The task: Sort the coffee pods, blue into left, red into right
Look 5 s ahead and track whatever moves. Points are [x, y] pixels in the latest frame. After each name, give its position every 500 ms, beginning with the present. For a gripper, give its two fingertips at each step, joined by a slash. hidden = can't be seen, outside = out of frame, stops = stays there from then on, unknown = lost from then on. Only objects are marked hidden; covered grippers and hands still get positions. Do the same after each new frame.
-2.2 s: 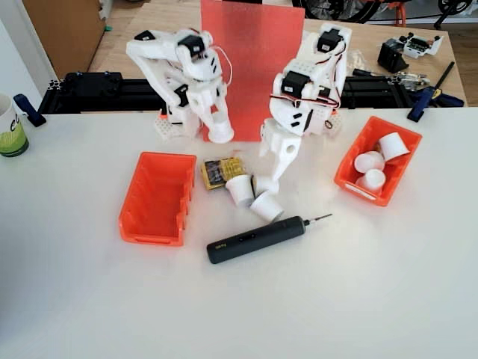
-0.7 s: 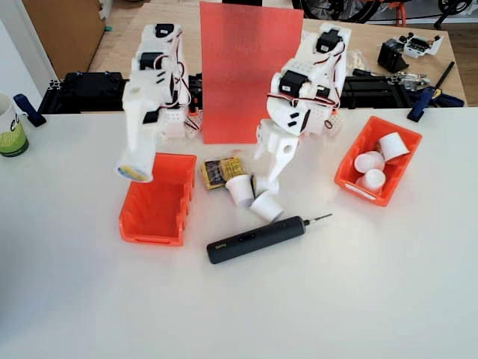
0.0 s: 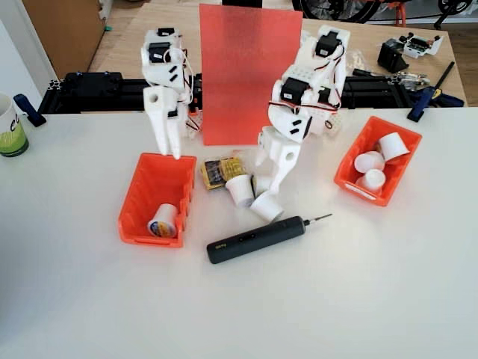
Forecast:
white coffee pod with blue lid: [265, 185] [265, 185] [265, 184] [267, 183] [264, 179] [244, 160] [223, 146] [198, 151] [180, 162] [166, 170] [168, 181]
yellow and black packet: [223, 172] [223, 172] [223, 171] [223, 167] [222, 167] [219, 166] [216, 163] [216, 158] [217, 167] stops
red sheet: [250, 76] [250, 77] [249, 78] [249, 80] [250, 83] [250, 85] [250, 87] stops
left gripper: [164, 155]/[177, 159] [225, 158]/[235, 148] [235, 190]/[245, 180] [216, 192]/[226, 178] [216, 191]/[226, 177] [212, 183]/[222, 170] [208, 171]/[218, 158] [203, 141]/[214, 129] [205, 120]/[217, 108] [210, 124]/[222, 111] [217, 125]/[230, 110]
right gripper: [257, 165]/[272, 193] [283, 162]/[289, 184] [275, 176]/[282, 195] [264, 176]/[273, 194] [260, 172]/[269, 190] [238, 151]/[251, 174] [215, 135]/[230, 163] [190, 139]/[203, 170] [170, 149]/[183, 180] [162, 155]/[181, 183] [189, 156]/[217, 179]

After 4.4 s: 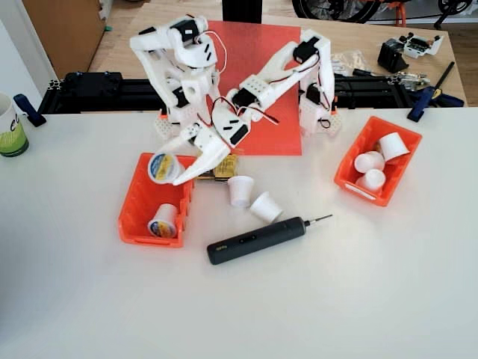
white coffee pod with blue lid: [166, 168] [168, 179] [170, 190] stops
white coffee pod with blue lid: [240, 191] [242, 191] [243, 191] [242, 183] [242, 174] [241, 165] [214, 73] [274, 33] [301, 40] [277, 87] [231, 113]
left gripper: [208, 123]/[220, 111] [215, 124]/[228, 110] [222, 125]/[237, 110] [224, 126]/[238, 110] [224, 127]/[239, 111] [225, 127]/[239, 111] [223, 129]/[239, 115] [229, 136]/[243, 122] [232, 141]/[245, 127] [232, 137]/[244, 124] [233, 131]/[244, 121]
right gripper: [156, 155]/[174, 184] [184, 156]/[210, 180] [211, 156]/[246, 176] [220, 156]/[252, 175] [225, 156]/[250, 175] [230, 156]/[249, 174] [198, 61]/[220, 87] [262, 24]/[281, 44] [293, 31]/[310, 53] [269, 76]/[284, 102] [220, 108]/[232, 123]

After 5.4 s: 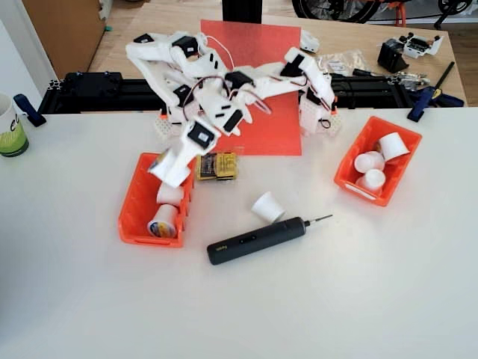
white coffee pod with blue lid: [169, 169] [164, 208] [157, 202] stops
white coffee pod with blue lid: [268, 208] [268, 208] [268, 208] [268, 208] [268, 208] [268, 208] [268, 209] [268, 209] [265, 209] [264, 198] [270, 172]
left gripper: [227, 137]/[239, 134] [229, 142]/[245, 130] [238, 137]/[252, 126] [247, 154]/[259, 145] [254, 183]/[268, 173] [261, 198]/[280, 177] [267, 200]/[289, 178] [261, 217]/[282, 196] [255, 219]/[275, 200] [256, 210]/[275, 193] [263, 187]/[282, 168]
right gripper: [157, 165]/[164, 180] [152, 172]/[158, 186] [168, 130]/[195, 154] [237, 128]/[270, 145] [324, 150]/[350, 153] [334, 157]/[355, 165] [332, 157]/[354, 165] [333, 159]/[353, 166] [330, 162]/[350, 168] [325, 164]/[342, 169] [320, 166]/[338, 171]

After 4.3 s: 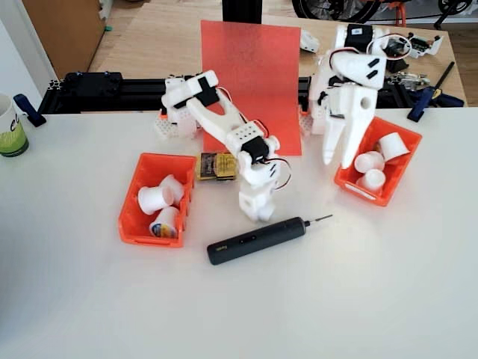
white coffee pod with blue lid: [261, 208] [268, 182] [274, 157] [278, 140] [273, 160] [269, 180] [267, 188] stops
left gripper: [254, 220]/[273, 203] [260, 196]/[279, 178] [267, 173]/[286, 153] [273, 156]/[292, 135] [278, 168]/[297, 146] [283, 180]/[303, 157] [273, 181]/[291, 159] [254, 175]/[268, 156] [255, 179]/[268, 162] [263, 188]/[277, 172] [260, 192]/[276, 176]
right gripper: [326, 163]/[344, 168] [322, 165]/[340, 170] [318, 168]/[335, 173] [314, 170]/[331, 175] [311, 174]/[327, 178] [309, 177]/[324, 180] [313, 167]/[329, 170] [323, 148]/[340, 151] [325, 141]/[344, 144] [322, 142]/[343, 146] [322, 146]/[343, 150]

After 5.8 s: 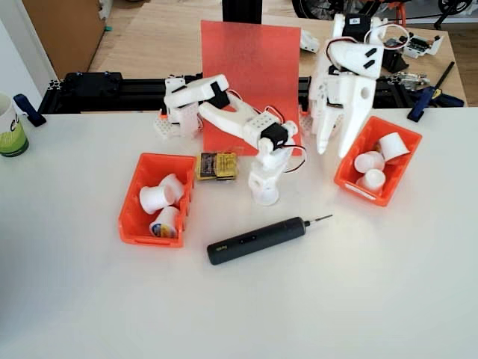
white coffee pod with blue lid: [266, 190] [270, 184] [288, 183] [274, 159] [255, 134] [269, 120] [240, 79] [189, 144] [160, 193] [161, 206] [161, 206]
left gripper: [259, 194]/[274, 180] [261, 189]/[277, 173] [275, 188]/[300, 174] [261, 165]/[287, 152] [242, 141]/[267, 129] [258, 132]/[284, 112] [230, 93]/[249, 60] [177, 151]/[203, 138] [147, 186]/[177, 186] [157, 170]/[187, 168] [170, 142]/[196, 137]
right gripper: [320, 153]/[341, 157] [326, 154]/[346, 159] [325, 153]/[345, 159] [316, 152]/[334, 158] [303, 150]/[320, 157] [305, 152]/[320, 158] [297, 165]/[308, 170] [282, 164]/[292, 169] [268, 171]/[277, 176] [259, 179]/[268, 189] [275, 160]/[278, 183]

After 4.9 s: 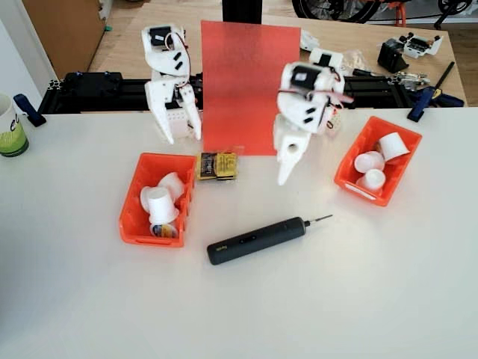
white coffee pod with blue lid: [165, 223] [165, 223] [165, 223] [165, 223] [165, 223] [165, 223] [165, 223] [165, 224] [162, 231] [159, 239] [159, 239]
white coffee pod with blue lid: [171, 187] [171, 187] [171, 187] [171, 187] [171, 187] [171, 187] [171, 187] [171, 188] [170, 194] [170, 199] [170, 199]
white coffee pod with blue lid: [156, 199] [156, 199] [156, 199] [156, 199] [156, 199] [156, 199] [156, 199] [156, 200] [154, 205] [153, 211] [153, 211]
white coffee pod with blue lid: [161, 206] [161, 206] [161, 206] [161, 206] [161, 206] [161, 206] [161, 206] [161, 207] [158, 214] [156, 221] [156, 221]
orange plastic bin: [158, 200] [158, 200] [158, 200] [158, 200] [158, 200] [158, 200] [158, 200] [157, 202] [156, 208] [155, 214] [155, 214]
left gripper: [172, 143]/[199, 138] [165, 137]/[187, 132] [157, 130]/[175, 126] [159, 142]/[170, 140] [157, 123]/[165, 119] [166, 136]/[171, 132] [171, 145]/[175, 139] [173, 149]/[177, 143] [173, 153]/[177, 147] [173, 157]/[176, 150] [170, 150]/[173, 144]
right gripper: [279, 162]/[281, 184] [261, 155]/[266, 177] [244, 148]/[251, 171] [264, 163]/[271, 180] [325, 148]/[330, 158] [324, 140]/[328, 149] [312, 137]/[316, 148] [307, 135]/[310, 148] [320, 139]/[324, 151] [334, 143]/[338, 154] [344, 99]/[349, 109]

